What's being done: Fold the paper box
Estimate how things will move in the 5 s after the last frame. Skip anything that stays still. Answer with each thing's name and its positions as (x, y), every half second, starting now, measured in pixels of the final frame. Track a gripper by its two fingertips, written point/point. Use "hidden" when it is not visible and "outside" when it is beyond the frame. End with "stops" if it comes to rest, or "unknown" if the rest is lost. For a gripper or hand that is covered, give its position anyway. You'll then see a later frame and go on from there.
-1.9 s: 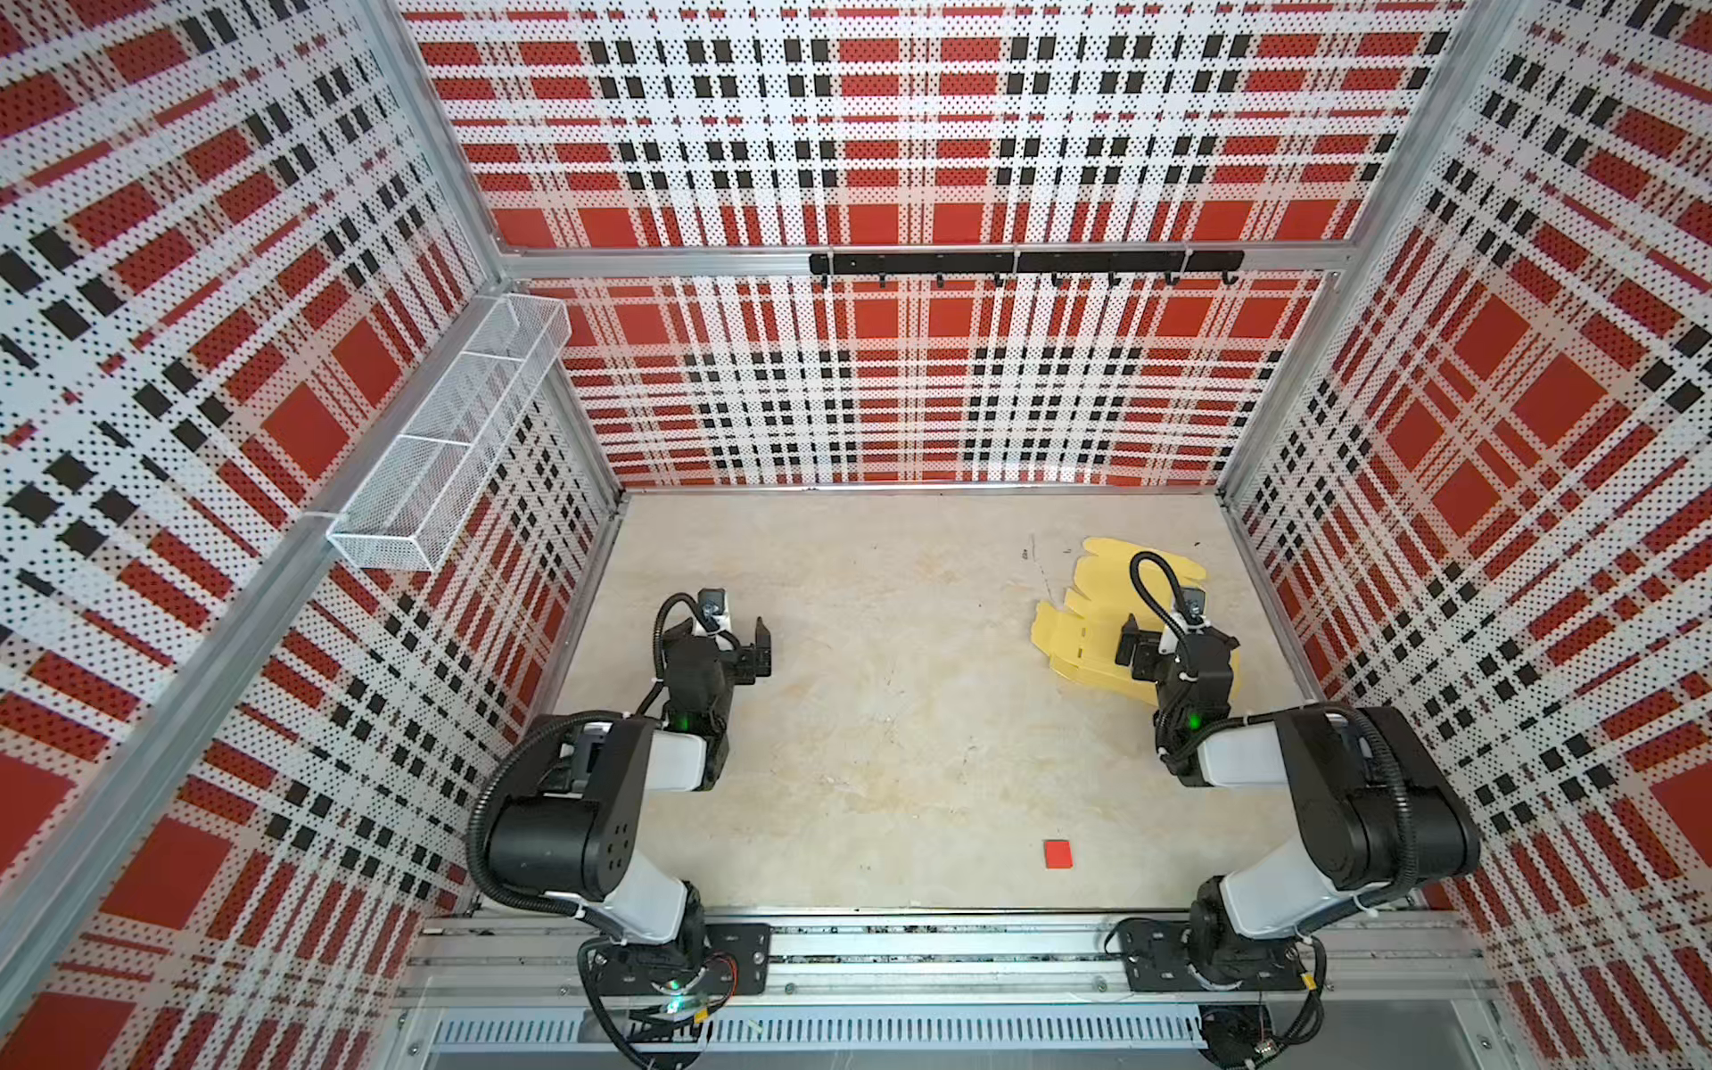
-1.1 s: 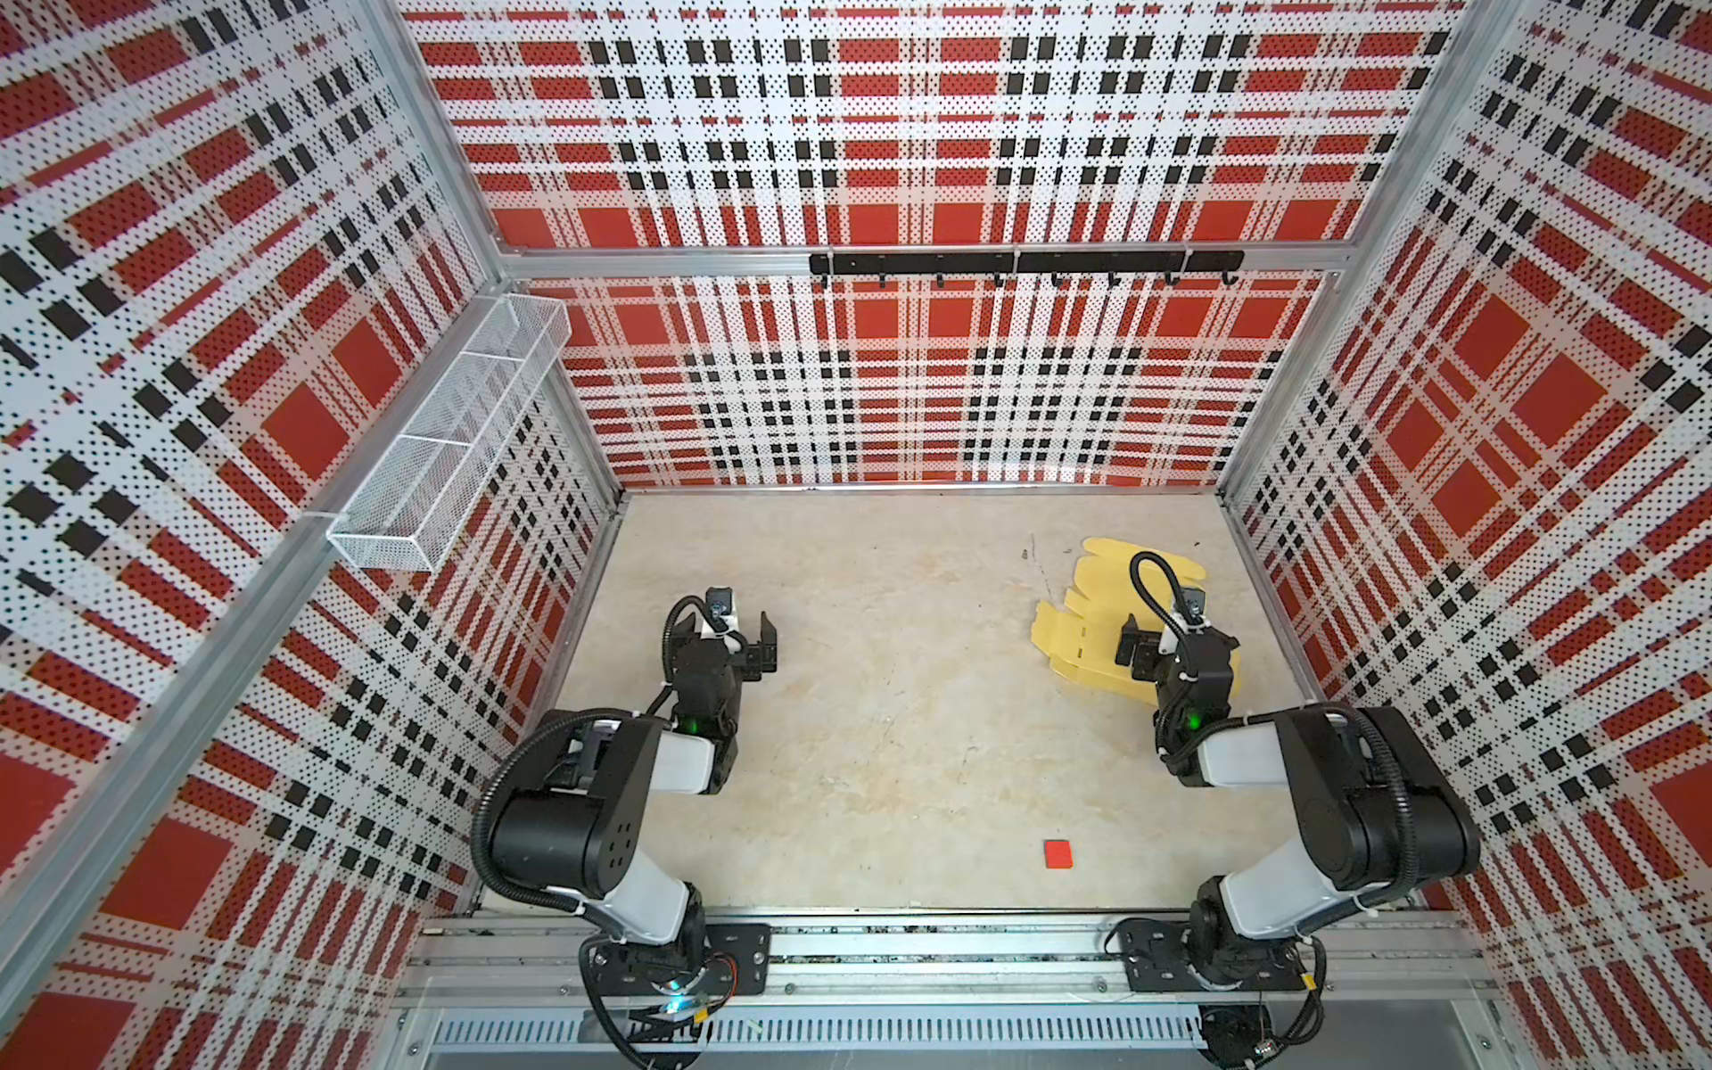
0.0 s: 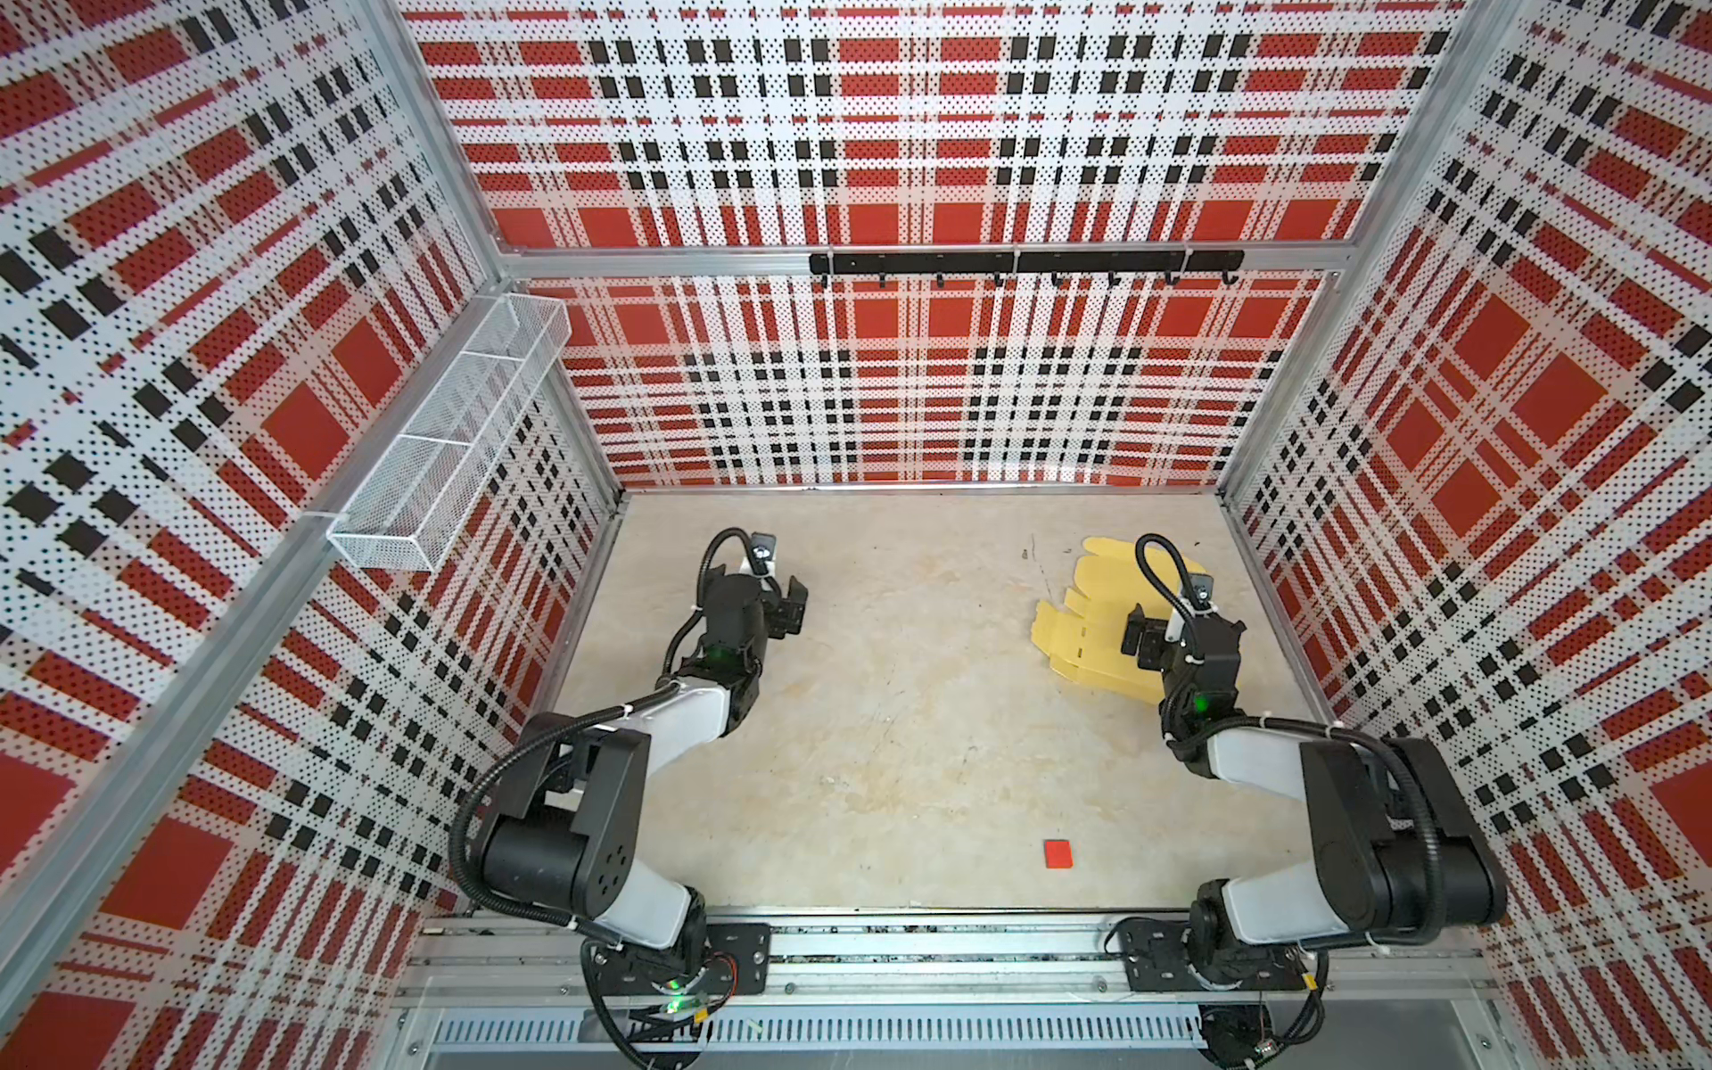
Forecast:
yellow paper box blank: (1134, 626) (1134, 626) (1134, 626) (1133, 625) (1109, 621) (1033, 622) (986, 623) (973, 623) stops
left gripper: (728, 572)/(797, 575) (789, 564)/(832, 570) (803, 577)/(816, 612) (809, 583)/(807, 634) (808, 581)/(807, 633) (810, 582)/(815, 630) (825, 593)/(836, 633) (857, 615)/(872, 641) (872, 627)/(885, 648) (884, 638)/(893, 654) (897, 646)/(902, 659)
right gripper: (1134, 607)/(1209, 615) (1180, 562)/(1220, 594) (1199, 614)/(1239, 655) (1203, 652)/(1234, 686) (1166, 669)/(1182, 684) (1065, 679)/(1077, 692) (1010, 680)/(1020, 692) (1006, 670)/(1017, 683) (1027, 666)/(1035, 685) (1052, 663)/(1056, 687) (1076, 660)/(1076, 690)

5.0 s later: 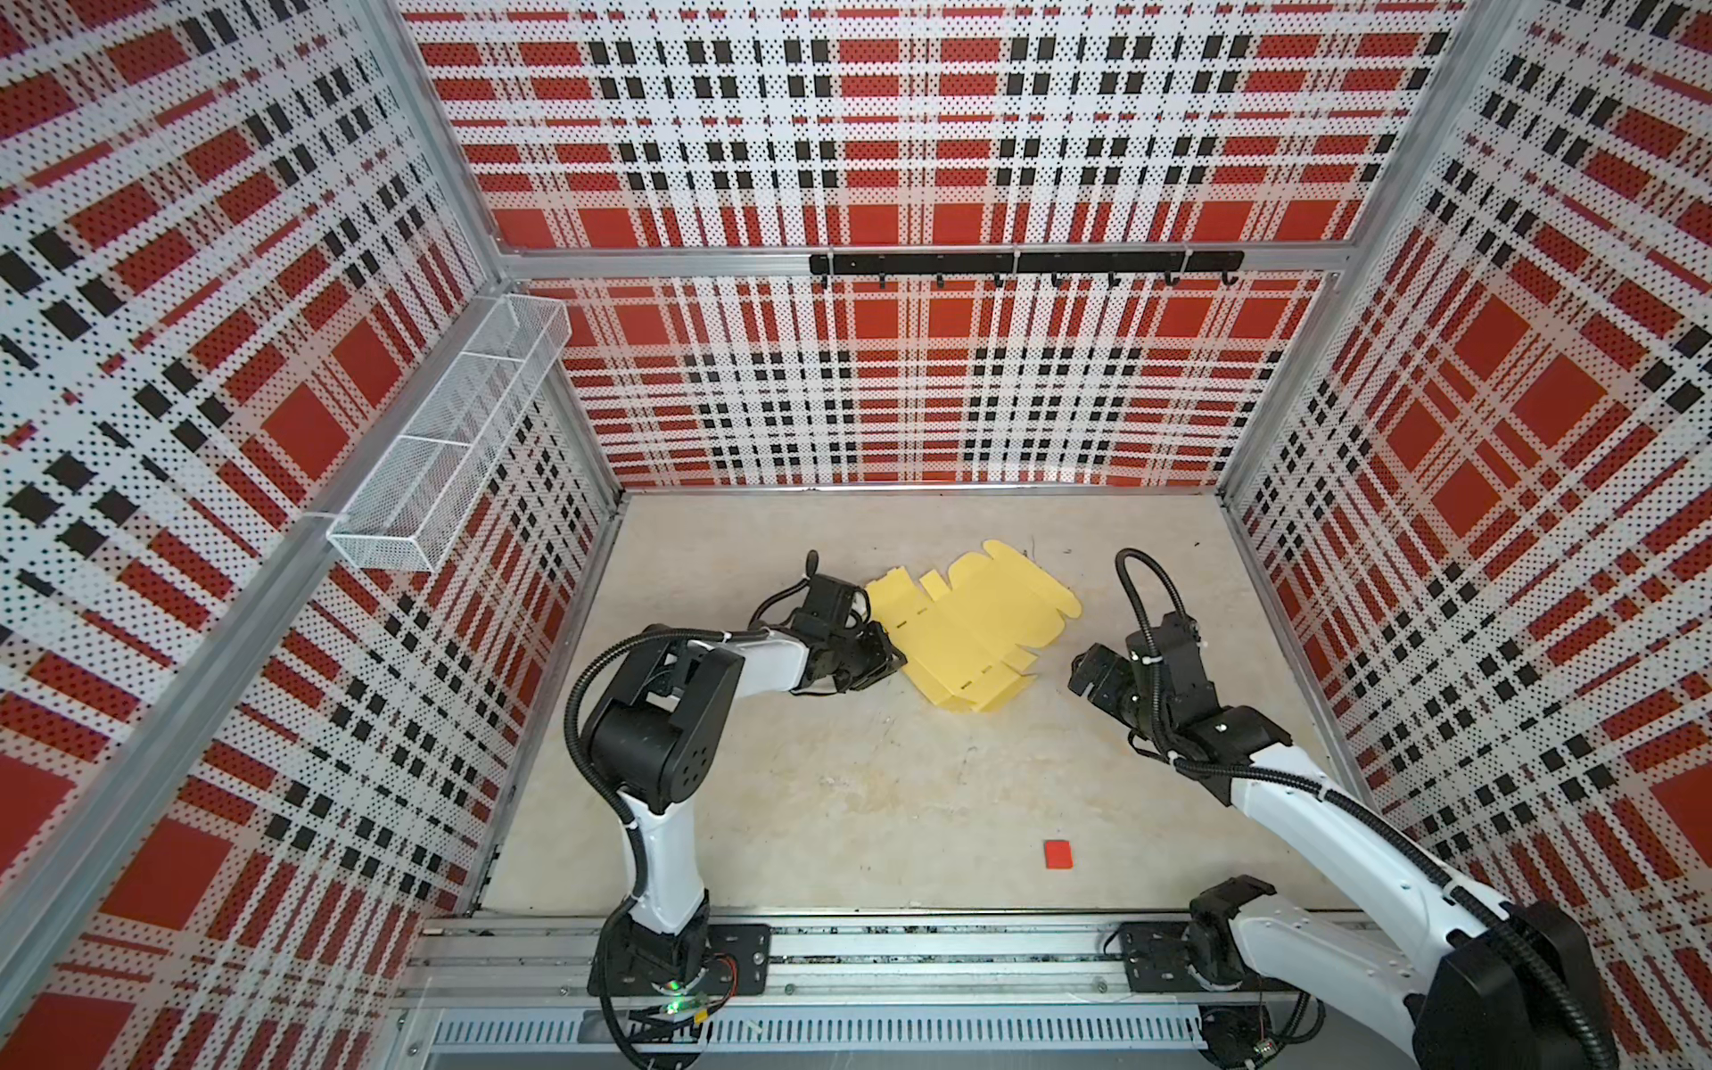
yellow paper box blank: (971, 623) (988, 631) (1000, 631) (963, 651) (951, 668) (941, 671) (930, 675) (902, 701) (883, 728) (888, 746) (892, 749)
left gripper: (896, 647)/(902, 661) (908, 623)/(909, 638) (926, 599)/(917, 615) (899, 604)/(888, 615) (887, 613)/(876, 624) (862, 620)/(851, 630) (858, 626)/(847, 636) (848, 647)/(837, 658) (840, 658)/(829, 669) stops
right gripper: (1075, 661)/(1075, 690) (1083, 649)/(1081, 686) (1078, 618)/(1089, 669) (1027, 593)/(1055, 635) (999, 580)/(1025, 603) (991, 584)/(1008, 597) (988, 574)/(989, 593) (1006, 583)/(990, 610) (971, 647)/(979, 666) (958, 655)/(966, 671) (954, 661)/(961, 676)

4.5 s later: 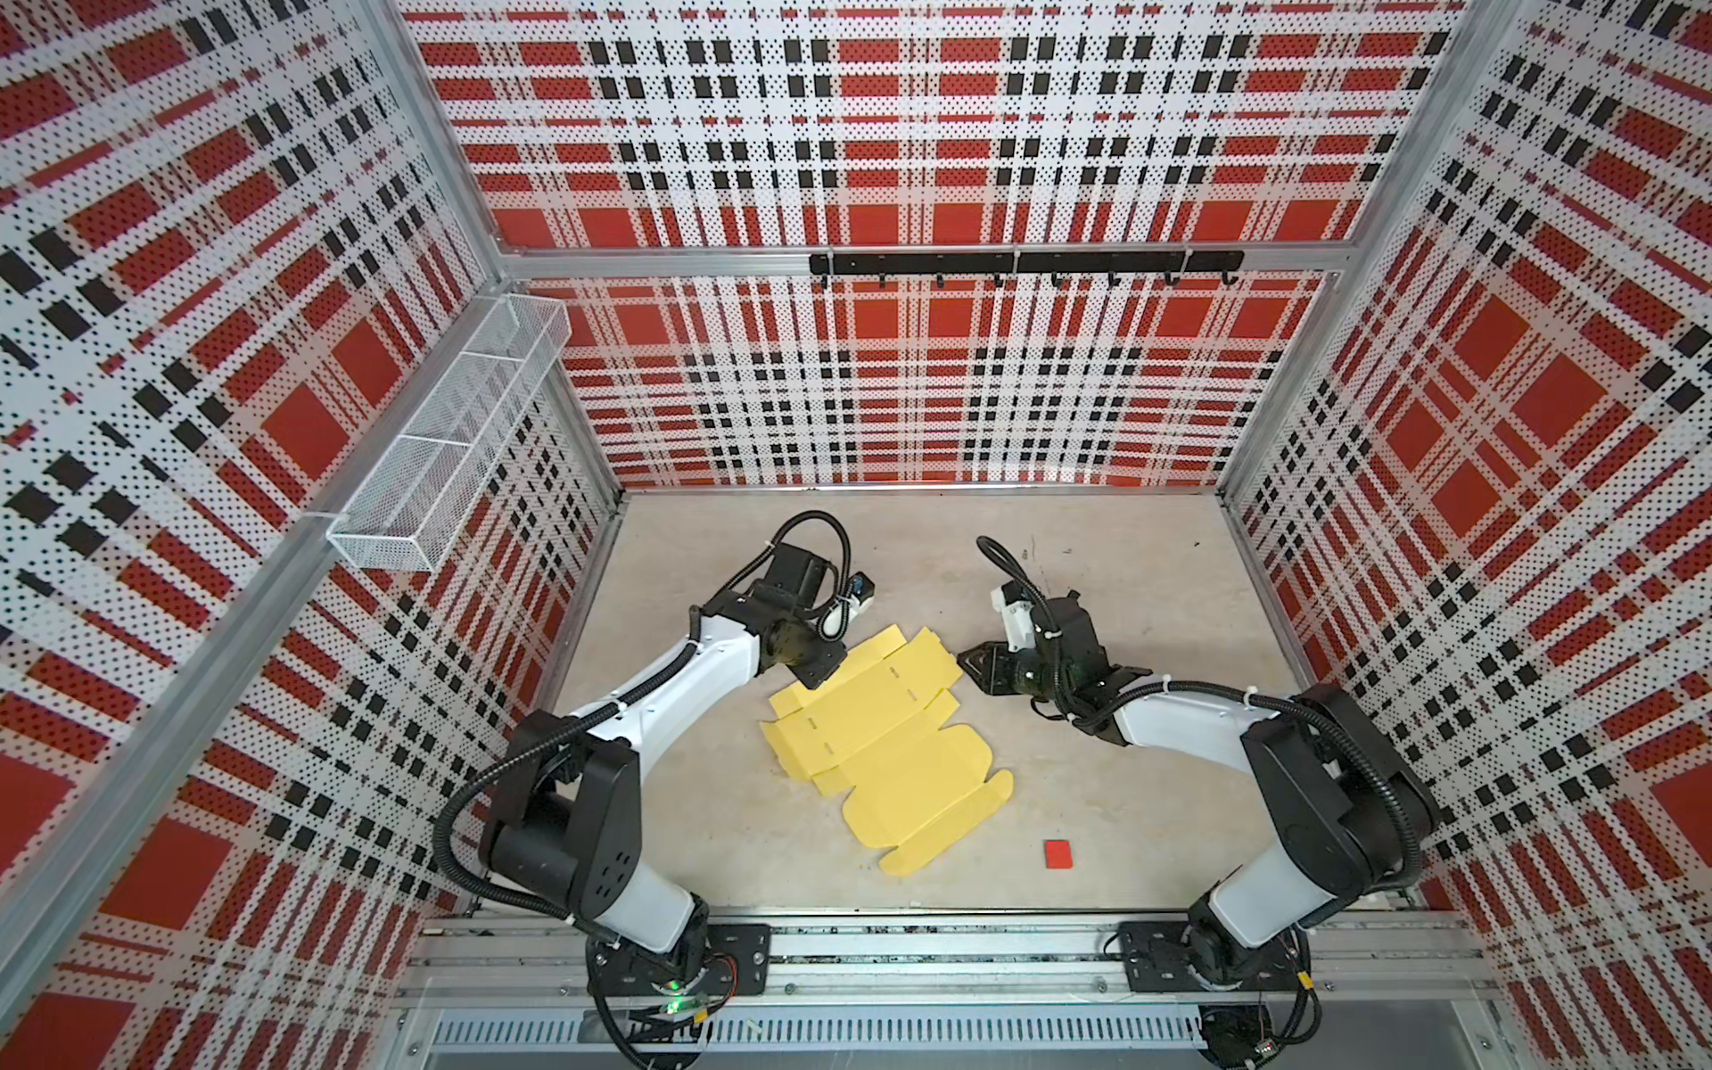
right gripper: (958, 655)/(966, 671) (954, 661)/(961, 676) (949, 666)/(955, 680) (951, 669)/(956, 682) (961, 669)/(965, 682) (971, 669)/(974, 682) (952, 678)/(958, 690) (935, 692)/(943, 704) (926, 701)/(934, 714) (921, 701)/(929, 714) (920, 650)/(930, 663)

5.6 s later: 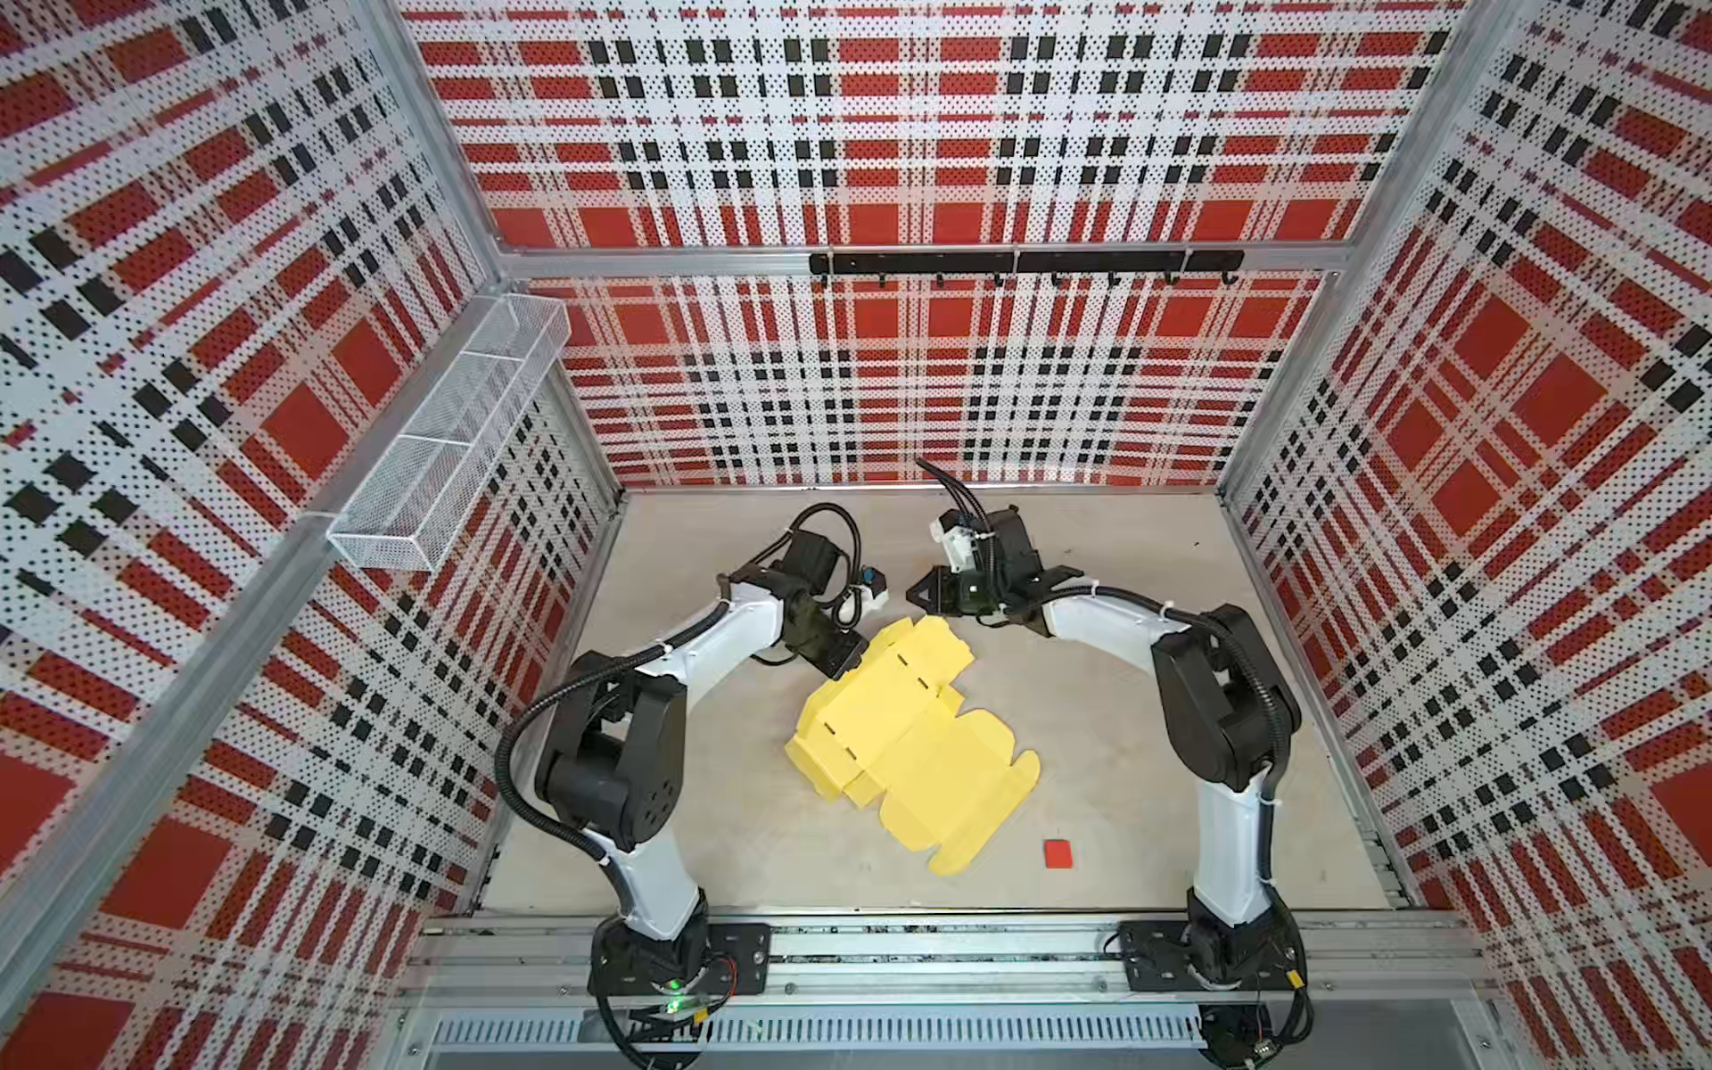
yellow paper box blank: (912, 744) (912, 747) (911, 749) (909, 749) (908, 750) (911, 752) (914, 754) (904, 749) (887, 742) stops
left gripper: (859, 663)/(851, 671) (859, 663)/(851, 671) (858, 663)/(850, 671) (857, 663)/(849, 671) (857, 664)/(849, 672) (859, 665)/(851, 673) (861, 666)/(853, 674) (845, 654)/(834, 667) (821, 636)/(805, 656) (798, 613)/(783, 646) (815, 619)/(797, 654)
right gripper: (907, 591)/(917, 605) (897, 620)/(908, 633) (889, 637)/(900, 651) (893, 640)/(904, 653) (897, 642)/(907, 655) (900, 641)/(906, 655) (903, 640)/(904, 655) (911, 637)/(915, 652) (922, 633)/(930, 647) (928, 631)/(939, 645) (933, 627)/(944, 640)

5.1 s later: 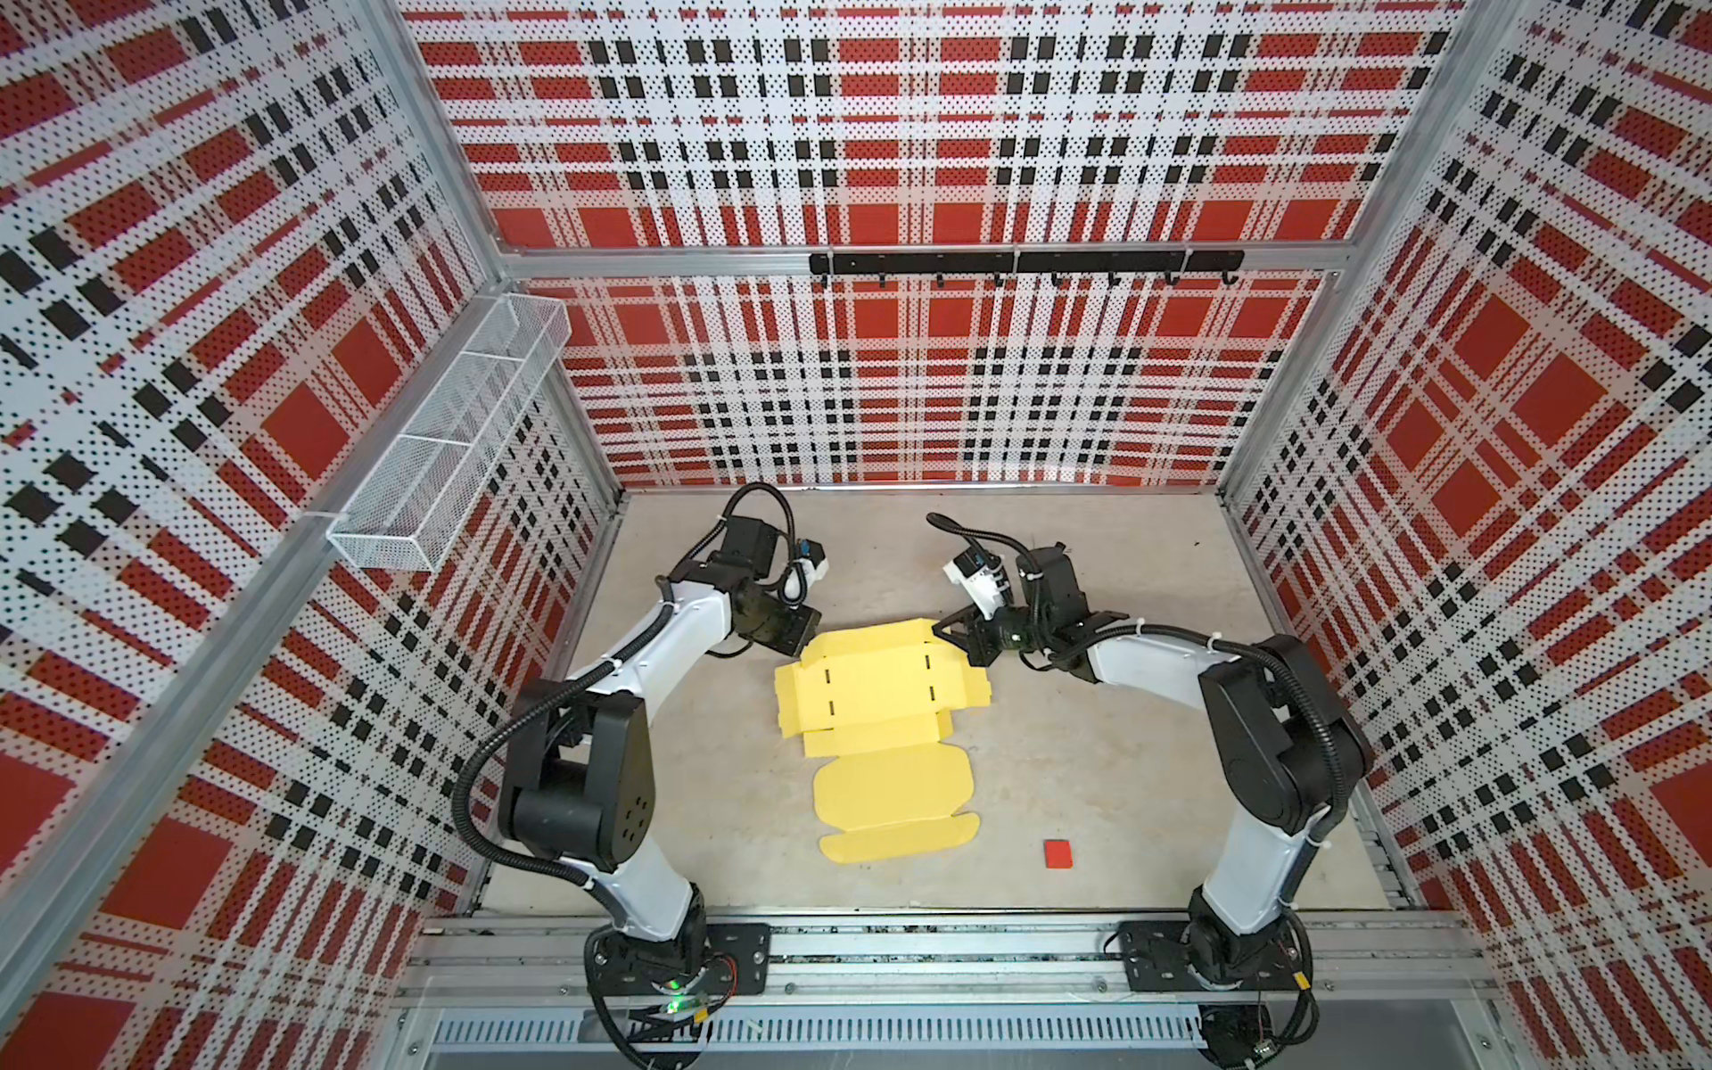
yellow paper box blank: (885, 733) (888, 736) (885, 734) (870, 727) (864, 723) (882, 722) (899, 712) stops
left gripper: (819, 621)/(800, 655) (819, 629)/(800, 663) (840, 645)/(824, 668) (841, 644)/(828, 662) (844, 641)/(831, 657) (827, 653)/(820, 675) (824, 668)/(824, 690) (836, 676)/(838, 692) stops
right gripper: (934, 626)/(944, 639) (936, 631)/(947, 642) (938, 631)/(949, 642) (934, 632)/(945, 643) (939, 634)/(950, 646) (956, 631)/(966, 644) (969, 624)/(980, 637) (975, 620)/(985, 634) (976, 618)/(987, 634) (979, 618)/(971, 637) (960, 559)/(974, 572)

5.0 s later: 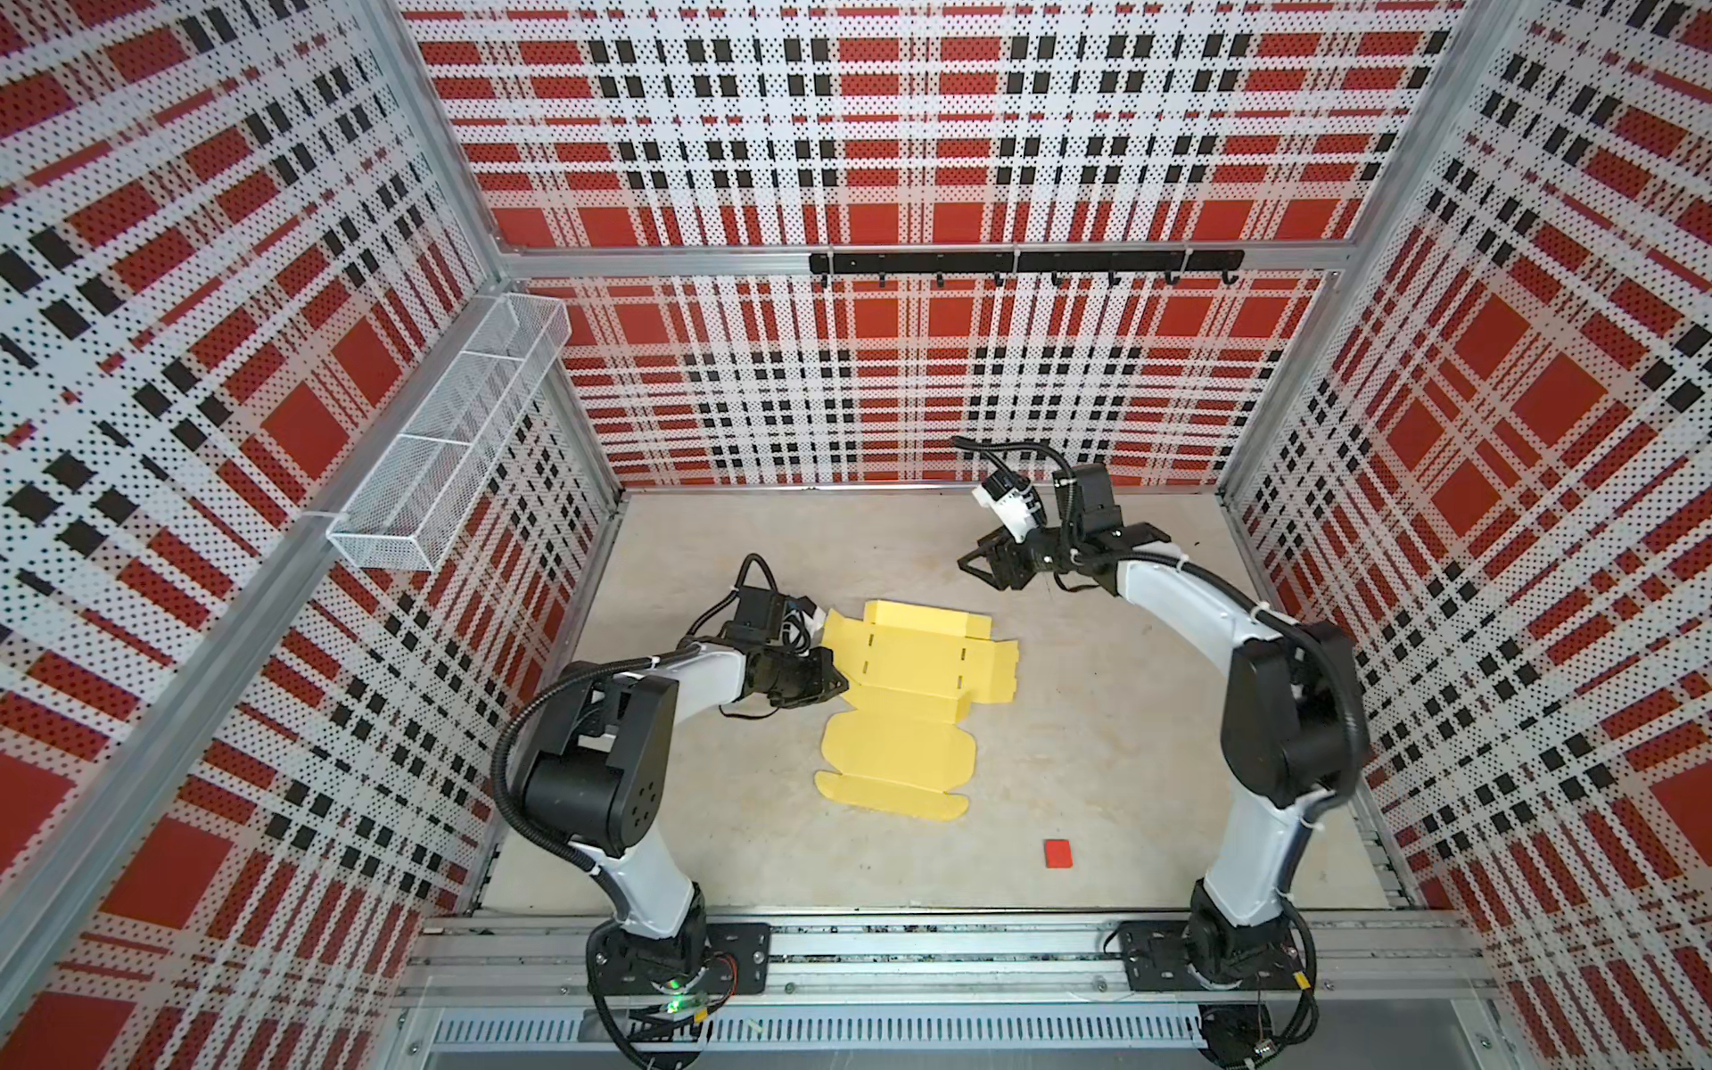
left gripper: (845, 679)/(845, 690) (845, 679)/(845, 690) (849, 674)/(849, 685) (855, 666)/(855, 677) (854, 664)/(854, 675) (851, 659)/(851, 669) (863, 653)/(863, 665) (866, 648)/(866, 663) (838, 645)/(838, 662) (819, 643)/(818, 660) (828, 638)/(823, 658)
right gripper: (960, 559)/(974, 572) (937, 596)/(949, 604) (929, 615)/(941, 620) (940, 614)/(953, 621) (942, 615)/(955, 625) (942, 607)/(955, 621) (943, 608)/(956, 622) (945, 613)/(959, 628) (944, 621)/(958, 637) (936, 629)/(952, 645) (927, 635)/(943, 651)

